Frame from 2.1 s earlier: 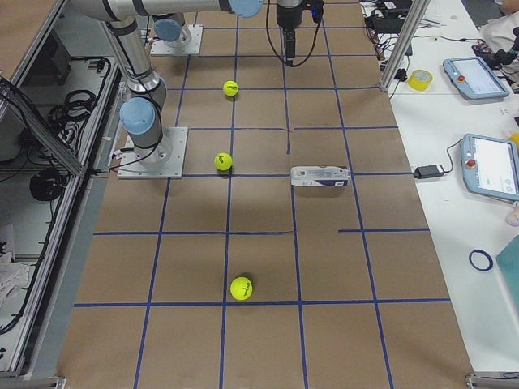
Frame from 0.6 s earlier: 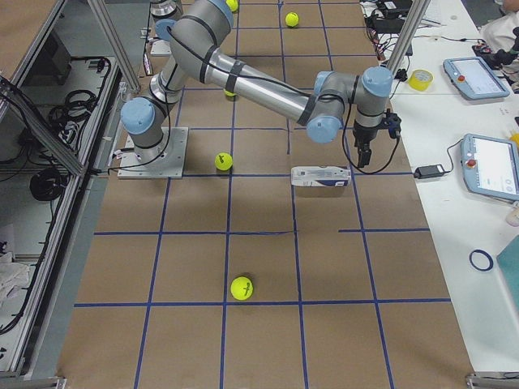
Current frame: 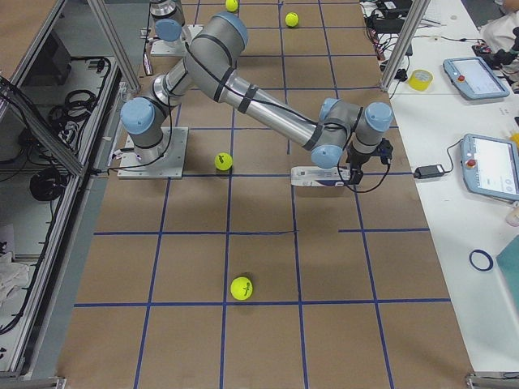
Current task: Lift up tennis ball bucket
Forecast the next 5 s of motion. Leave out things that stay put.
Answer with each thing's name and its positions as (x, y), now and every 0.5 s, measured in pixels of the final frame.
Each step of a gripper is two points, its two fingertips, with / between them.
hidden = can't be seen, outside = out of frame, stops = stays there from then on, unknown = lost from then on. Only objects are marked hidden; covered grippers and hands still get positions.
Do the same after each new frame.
clear tennis ball can: (320, 176) (320, 176) (320, 176) (320, 169) (319, 141) (316, 114) (308, 91) (303, 75) (304, 72) stops
left gripper: (351, 185)/(356, 181) (348, 188)/(353, 184) (346, 190)/(351, 185) (347, 180)/(351, 176) (345, 144)/(349, 141) (339, 110)/(342, 107) (320, 80)/(323, 77) (309, 59)/(311, 56) (308, 55)/(311, 53) (314, 54)/(317, 51) (326, 54)/(331, 51)

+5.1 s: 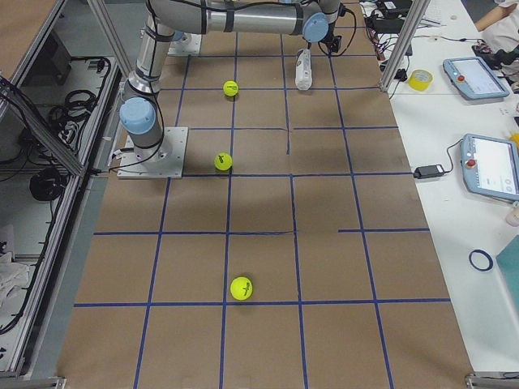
clear tennis ball can: (303, 69) (303, 69) (303, 69) (303, 69) (304, 69) (304, 69) (311, 56) (320, 40) (320, 40) (317, 43) (314, 46)
left gripper: (329, 54)/(334, 51) (313, 52)/(317, 48) (297, 49)/(300, 46) (286, 53)/(289, 50) (281, 62)/(283, 59) (279, 70)/(281, 66) stops
right gripper: outside outside (314, 41)/(319, 39) (310, 45)/(317, 44) (307, 51)/(313, 50) (307, 52)/(311, 52) (316, 38)/(320, 38) (326, 22)/(330, 22) (324, 23)/(329, 23) (320, 29)/(325, 29) (316, 34)/(321, 34)

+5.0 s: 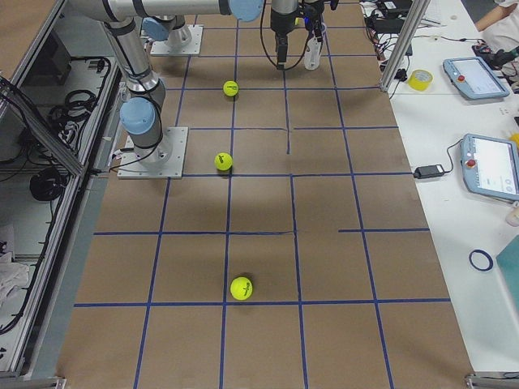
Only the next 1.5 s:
left gripper: (281, 69)/(281, 65) (283, 66)/(284, 61) (285, 62)/(286, 58) (288, 55)/(289, 51)
right gripper: (316, 34)/(321, 34) (314, 27)/(319, 26) (312, 19)/(317, 18) outside

